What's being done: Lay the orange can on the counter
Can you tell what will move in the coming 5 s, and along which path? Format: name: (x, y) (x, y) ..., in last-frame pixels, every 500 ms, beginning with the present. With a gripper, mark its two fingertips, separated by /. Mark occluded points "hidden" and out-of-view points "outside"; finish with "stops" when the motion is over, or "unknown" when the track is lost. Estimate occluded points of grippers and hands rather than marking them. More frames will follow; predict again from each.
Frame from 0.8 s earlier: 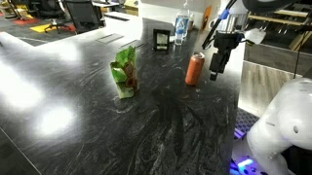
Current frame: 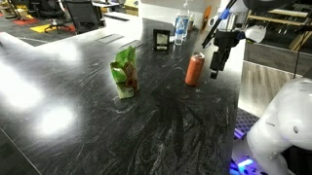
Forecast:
black robot gripper: (213, 78)/(214, 69) (209, 66)/(211, 59) (206, 56)/(207, 50) (201, 56)/(203, 49) (197, 57)/(200, 50) (199, 60)/(200, 53) (197, 61)/(197, 54) (194, 63)/(195, 56) (197, 67)/(198, 61) stops

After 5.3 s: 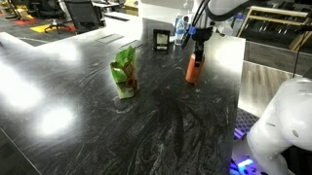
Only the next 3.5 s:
orange can: (195, 67) (181, 58) (166, 61) (159, 64) (160, 65) (162, 70) (163, 75) (164, 75)
black robot gripper: (196, 67)/(197, 62) (185, 59)/(186, 55) (170, 62)/(170, 58) (164, 65)/(165, 61) (166, 66)/(167, 61) (173, 75)/(173, 69) (177, 82)/(177, 75) (178, 83)/(178, 74)

